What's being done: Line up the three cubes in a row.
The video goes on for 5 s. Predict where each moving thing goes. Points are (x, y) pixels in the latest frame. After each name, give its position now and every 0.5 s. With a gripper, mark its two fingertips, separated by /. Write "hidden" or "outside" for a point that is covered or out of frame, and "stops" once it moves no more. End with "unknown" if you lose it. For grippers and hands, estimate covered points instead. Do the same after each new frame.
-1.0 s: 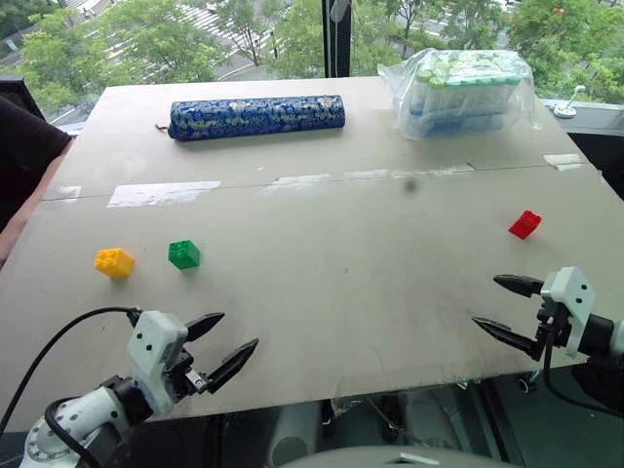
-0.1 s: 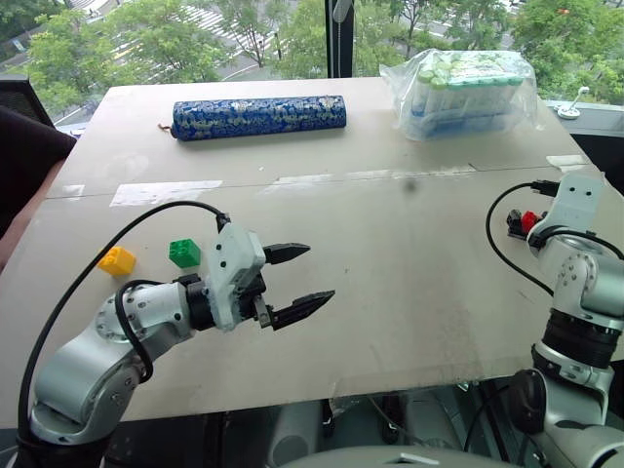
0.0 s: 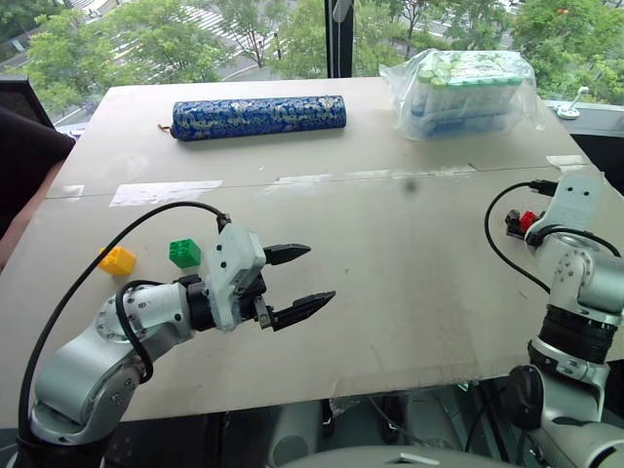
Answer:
red toy block: (527, 224) (502, 219) (378, 226) (358, 239) (357, 240) (357, 241) (361, 242) stops
green toy block: (184, 254) (180, 256) (173, 258) (176, 257) (176, 257) (176, 257) (183, 253) (208, 246) (293, 236) (305, 242) (304, 243)
yellow toy block: (116, 261) (112, 264) (104, 269) (105, 268) hidden hidden hidden (114, 259) stops
left gripper: (311, 249)/(336, 292) (307, 258)/(332, 301) (286, 277)/(311, 320) (263, 280)/(289, 321) (225, 269)/(260, 295) (187, 258)/(232, 269) (167, 247)/(209, 245) (199, 244)/(227, 242) (299, 228)/(308, 249) (311, 232)/(317, 256) (314, 229)/(315, 261)
right gripper: (544, 213)/(512, 212) (510, 214)/(488, 218) (378, 213)/(371, 237) (356, 223)/(355, 250) (354, 215)/(351, 251) (352, 208)/(348, 252) (365, 204)/(359, 260) (391, 211)/(382, 271) (431, 236)/(416, 288) (439, 243)/(423, 297) (440, 247)/(425, 301)

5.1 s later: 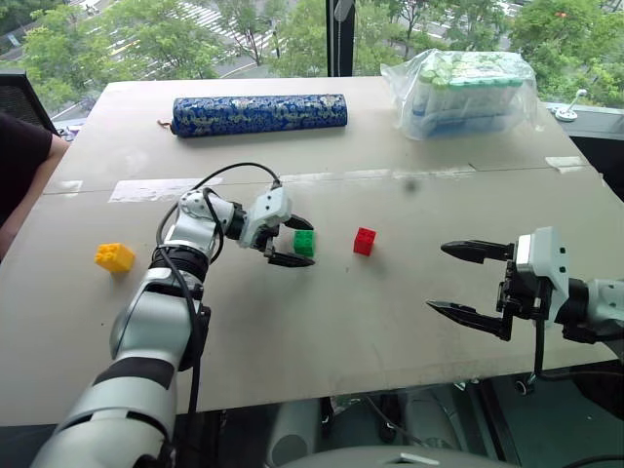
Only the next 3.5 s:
yellow toy block: (115, 257) hidden (121, 251) (172, 240) (227, 232) (249, 240) (255, 245) (249, 249)
left gripper: (314, 228)/(315, 262) (177, 217)/(212, 230) (79, 255)/(131, 248) (159, 239)/(191, 242) (232, 226)/(245, 239) (254, 232)/(263, 252) (250, 233)/(259, 260) (224, 234)/(236, 264)
right gripper: (440, 248)/(425, 302) (405, 235)/(396, 294) (378, 237)/(378, 298) (389, 241)/(385, 302) (400, 244)/(392, 304) (412, 248)/(400, 308) (425, 252)/(409, 311) (441, 257)/(423, 312)

